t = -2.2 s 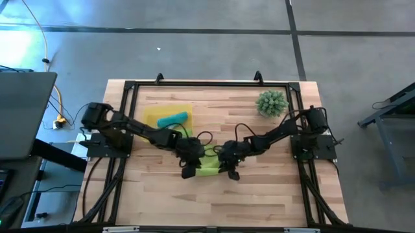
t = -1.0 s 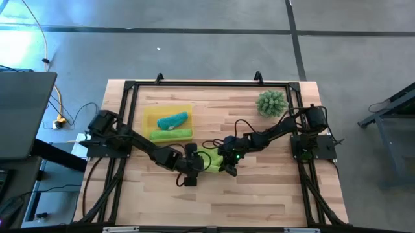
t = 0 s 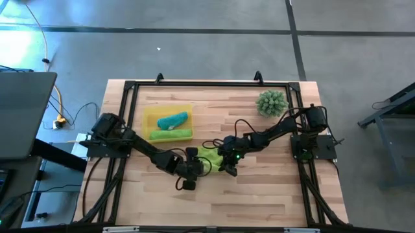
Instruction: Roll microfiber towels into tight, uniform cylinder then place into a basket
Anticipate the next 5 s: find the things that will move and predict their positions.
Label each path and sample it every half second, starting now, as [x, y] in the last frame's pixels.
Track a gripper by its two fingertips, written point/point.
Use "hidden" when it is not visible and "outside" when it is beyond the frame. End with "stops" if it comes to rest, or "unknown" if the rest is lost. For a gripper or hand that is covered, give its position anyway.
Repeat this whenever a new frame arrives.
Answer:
robot's left gripper: [201, 165]/[201, 173] [200, 167]/[200, 175] [200, 166]/[201, 174] [200, 166]/[201, 173] [201, 165]/[201, 173] [200, 163]/[200, 171] [201, 163]/[201, 171] [202, 161]/[202, 168] [201, 169]/[201, 170] [194, 173]/[194, 173] [195, 172]/[195, 172]
robot's right gripper: [220, 170]/[220, 170] [222, 169]/[220, 162] [221, 175]/[218, 167] [220, 169]/[218, 161] [220, 165]/[219, 160] [219, 166]/[219, 165] [221, 168]/[221, 167] [221, 167]/[221, 167] [221, 168]/[221, 167] [221, 167]/[220, 164] [221, 177]/[218, 171]

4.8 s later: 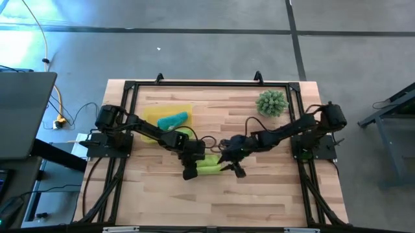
robot's left gripper: [194, 172]/[194, 173] [196, 171]/[196, 171] [196, 171]/[196, 171] [198, 171]/[199, 171] [198, 171]/[199, 172] [193, 169]/[193, 172] [199, 170]/[198, 174] [202, 163]/[202, 169] stops

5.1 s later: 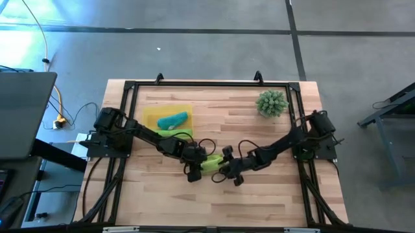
robot's left gripper: [200, 166]/[201, 170] [197, 162]/[197, 168] [208, 163]/[207, 170] [210, 161]/[209, 168] [209, 164]/[209, 167] [207, 164]/[208, 165] [207, 164]/[208, 165] [207, 164]/[208, 165] [208, 161]/[208, 166] [207, 161]/[207, 167] [213, 159]/[213, 168]

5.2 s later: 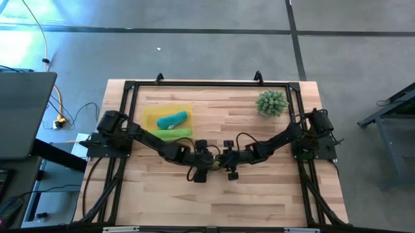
light green microfiber towel: [211, 163] [211, 163] [211, 163] [212, 154] [186, 124] [181, 125] [176, 126] [173, 127] stops
robot's left gripper: [213, 158]/[213, 167] [209, 157]/[209, 163] [209, 161]/[209, 161] [209, 155]/[209, 155] [187, 125]/[187, 126] [175, 122]/[176, 123] [175, 128]/[175, 129] [171, 127]/[173, 132] [165, 127]/[168, 135] [167, 124]/[170, 131] [171, 121]/[172, 130]
robot's right gripper: [220, 165]/[219, 159] [220, 165]/[219, 159] [221, 164]/[221, 158] [237, 158]/[237, 151] [246, 150]/[246, 144] stops

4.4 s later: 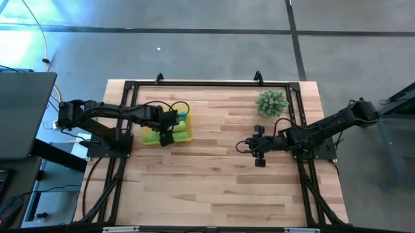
robot's left gripper: [166, 125]/[169, 132] [172, 122]/[173, 131] [162, 116]/[164, 124] [152, 118]/[154, 126] [168, 131]/[169, 139] [170, 130]/[172, 137] [170, 130]/[171, 137] [170, 131]/[171, 138] [167, 127]/[168, 134] [160, 116]/[161, 122] [154, 102]/[157, 107]
robot's right gripper: [244, 151]/[245, 144] [244, 150]/[244, 144] [246, 145]/[246, 139] [249, 146]/[248, 140] [250, 147]/[249, 141] [250, 147]/[249, 141] [251, 150]/[251, 144] [253, 151]/[252, 145] [254, 148]/[254, 142] [259, 140]/[258, 134] [262, 118]/[263, 113]

